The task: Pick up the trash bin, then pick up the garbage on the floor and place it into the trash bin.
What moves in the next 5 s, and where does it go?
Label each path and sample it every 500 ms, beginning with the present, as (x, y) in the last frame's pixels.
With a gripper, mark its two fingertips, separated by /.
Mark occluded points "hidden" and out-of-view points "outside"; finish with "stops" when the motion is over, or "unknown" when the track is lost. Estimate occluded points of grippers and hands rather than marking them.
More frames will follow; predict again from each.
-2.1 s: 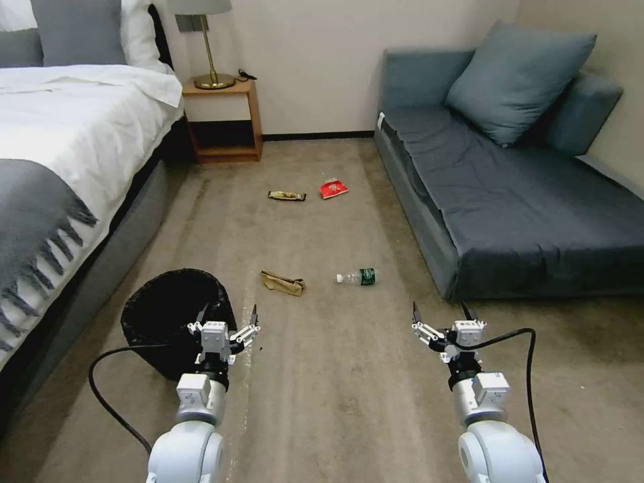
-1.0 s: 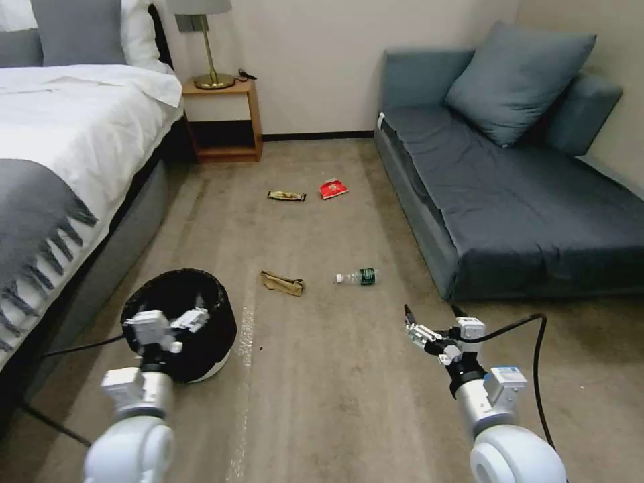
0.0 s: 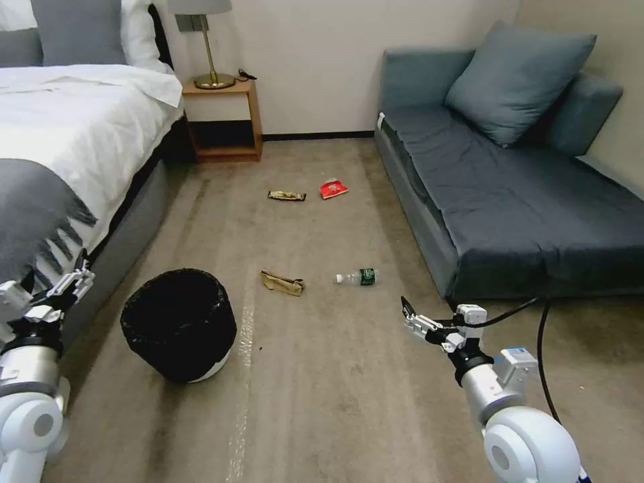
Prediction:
black-lined trash bin: (179, 325) (179, 325) (179, 325) (181, 325) (183, 324) (160, 321) (131, 316) (107, 315) (105, 323) stops
robot's left gripper: (33, 274)/(83, 251) (49, 305)/(91, 274) (93, 342)/(122, 309) (122, 347)/(144, 315) (142, 345)/(154, 325) (139, 341)/(140, 339) (103, 324)/(104, 322) (48, 325)/(50, 324) (53, 333)/(55, 332) stops

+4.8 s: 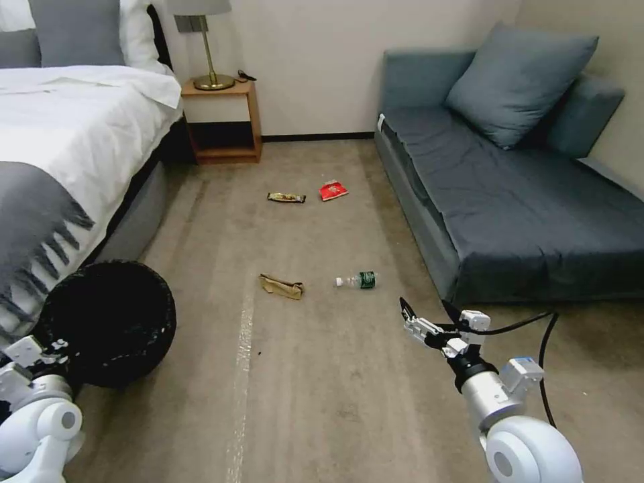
crumpled brown paper bag: (282, 288) (280, 296) (279, 309) (276, 325) (274, 341) (272, 362) (270, 382) (269, 385) stops
plastic bottle with green label: (357, 281) (358, 289) (360, 302) (362, 317) (364, 333) (367, 353) (370, 373) (370, 376) stops
gold snack wrapper: (287, 198) (286, 202) (285, 208) (284, 216) (282, 223) (281, 233) (280, 243) stops
robot's left gripper: (55, 336)/(57, 335) (55, 334)/(56, 333) (61, 325)/(62, 324) (62, 328)/(63, 327) (63, 328)/(65, 327) (66, 329)/(67, 328) (64, 332)/(66, 331) (65, 330)/(66, 330) (59, 331)/(60, 330) (65, 322)/(66, 321) (57, 329)/(59, 328)
robot's right gripper: (444, 302)/(403, 300) (444, 302)/(403, 299) (445, 302)/(403, 301) (436, 307)/(395, 307) (439, 307)/(397, 307) (443, 306)/(401, 305) (443, 307)/(402, 306) (436, 302)/(397, 306) (398, 276)/(367, 295) (288, 303)/(268, 335) (243, 371)/(230, 413)

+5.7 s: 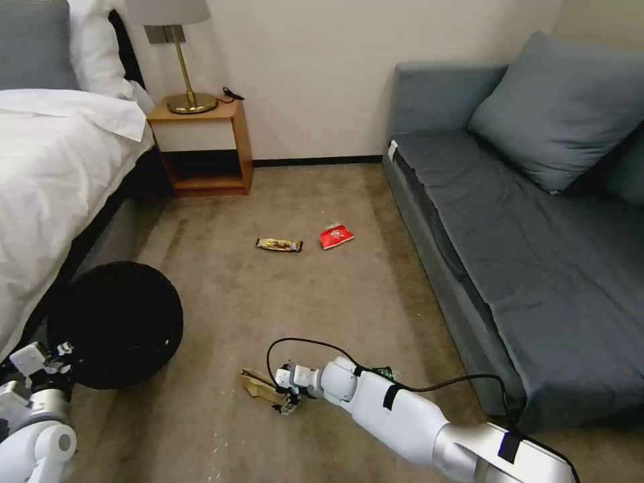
black-lined trash bin: (116, 325) (117, 326) (117, 326) (133, 324) (141, 323) (155, 323) (179, 316) (189, 313) (183, 315) stops
crumpled brown paper bag: (269, 389) (269, 385) (265, 372) (206, 275) (137, 265) (151, 273) (158, 275) (180, 295) (201, 323) stops
robot's left gripper: (62, 332)/(64, 332) (65, 333)/(66, 332) (65, 332)/(67, 332) (82, 329)/(84, 328) (91, 321)/(93, 320) (99, 322)/(101, 322) (142, 314)/(143, 313) (142, 314)/(144, 313) (139, 316)/(140, 315) (130, 315)/(131, 315) (137, 314)/(138, 313)
robot's right gripper: (280, 370)/(273, 406) (277, 380)/(274, 397) (273, 377)/(273, 377) (218, 283)/(218, 283) (160, 283)/(160, 284) (186, 284)/(186, 285) (166, 288)/(166, 288) (188, 279)/(180, 292) (161, 276)/(135, 313) (295, 329)/(283, 367) (347, 361)/(338, 399)

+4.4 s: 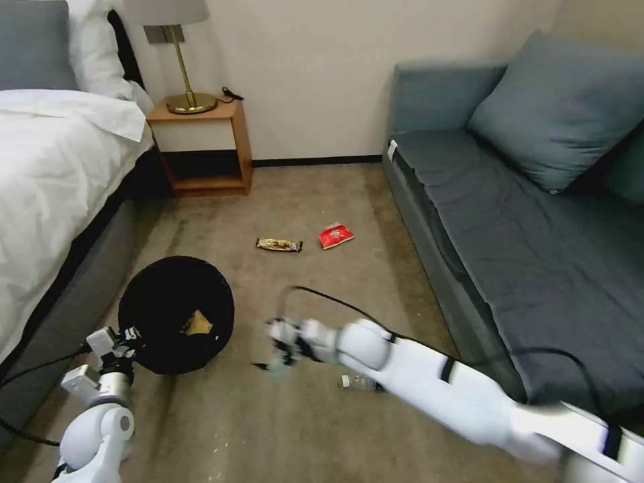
black-lined trash bin: (176, 315) (180, 313) (182, 315) (183, 317) (184, 318) (187, 315) (193, 319) (200, 318) (199, 317) (197, 315) (187, 314)
crumpled brown paper bag: (197, 323) (199, 323) (200, 325) (201, 327) (201, 328) (204, 325) (209, 329) (217, 328) (214, 327) (208, 325) (198, 326)
plastic bottle with green label: (370, 379) (370, 379) (369, 381) (369, 382) (365, 379) (316, 325) (219, 277) (177, 283) (174, 295) (182, 308) (173, 319)
robot's left gripper: (131, 316)/(132, 315) (135, 313)/(136, 313) (137, 317)/(138, 316) (140, 317)/(141, 317) (138, 316)/(140, 316) (142, 313)/(143, 313) (150, 320)/(152, 320) (159, 321)/(160, 321) (156, 318)/(157, 318) (155, 319)/(156, 318) (136, 317)/(137, 316)
robot's right gripper: (271, 325)/(258, 364) (339, 352)/(330, 390) (361, 365)/(352, 402) (373, 370)/(367, 394) (366, 375)/(364, 385) (312, 317)/(309, 326) (220, 278)/(215, 288) (178, 285)/(172, 295) (175, 283)/(162, 302) (191, 274)/(165, 310) (269, 248)/(236, 267)

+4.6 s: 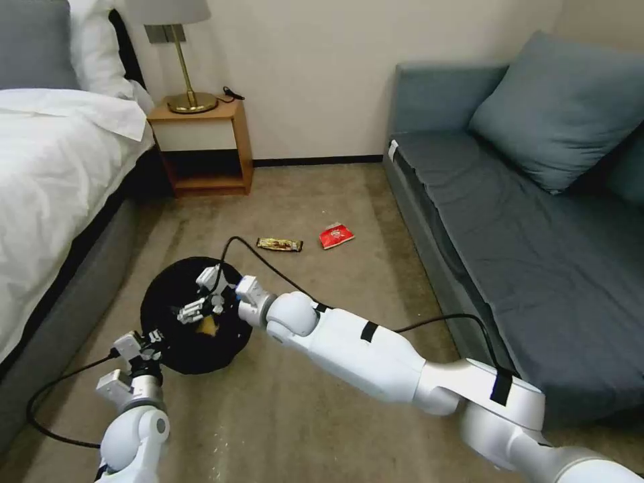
black-lined trash bin: (196, 315) (185, 314) (176, 313) (176, 315) (176, 317) stops
crumpled brown paper bag: (207, 325) (196, 327) (187, 328) (187, 330) (187, 332) (188, 334) stops
plastic bottle with green label: (183, 311) (171, 322) (161, 330) (161, 332) (161, 334) (162, 336) stops
gold snack wrapper: (280, 244) (280, 244) (280, 244) (280, 245) (278, 248) (277, 256) (276, 264) (275, 276) (274, 290) (272, 307) (270, 326)
robot's left gripper: (152, 319)/(153, 318) (133, 317)/(134, 317) (128, 316)/(130, 315) (129, 318)/(131, 317) (129, 320)/(131, 319) stops
robot's right gripper: (194, 268)/(165, 304) (287, 251)/(255, 269) (317, 268)/(286, 284) (316, 269)/(286, 285) (317, 273)/(287, 289) (316, 276)/(287, 292) (316, 272)/(287, 288) (315, 273)/(286, 289) stops

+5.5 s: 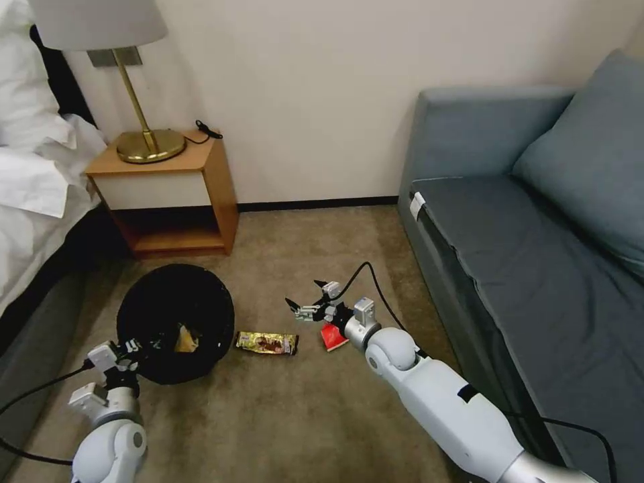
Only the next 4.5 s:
black-lined trash bin: (175, 324) (175, 325) (171, 325) (167, 325) (166, 322) (169, 320) (171, 321) (168, 323) (165, 325) (153, 333)
crumpled brown paper bag: (185, 340) (185, 340) (182, 341) (177, 341) (178, 338) (181, 335) (183, 336) (181, 338) (178, 340) (166, 349)
plastic bottle with green label: (159, 341) (159, 342) (155, 342) (151, 343) (152, 340) (155, 337) (157, 338) (154, 340) (152, 342) (139, 351)
gold snack wrapper: (267, 343) (265, 359) (263, 369) (263, 371) (263, 371) (262, 372) (261, 372) (259, 372) (260, 366) (256, 361)
robot's left gripper: (129, 327)/(130, 326) (129, 327)/(130, 327) (127, 326)/(128, 325) (117, 330)/(118, 330) (116, 322)/(118, 322) (119, 325)/(120, 324) (123, 325)/(124, 324) (121, 326)/(122, 325) (117, 329)/(118, 328) (104, 333)/(105, 332)
robot's right gripper: (316, 282)/(287, 299) (311, 286)/(283, 305) (304, 288)/(277, 309) (282, 300)/(262, 327) (275, 328)/(260, 358) (281, 347)/(268, 379) (283, 358)/(274, 379) (279, 363)/(278, 366) (277, 364)/(277, 364) (273, 357)/(273, 357)

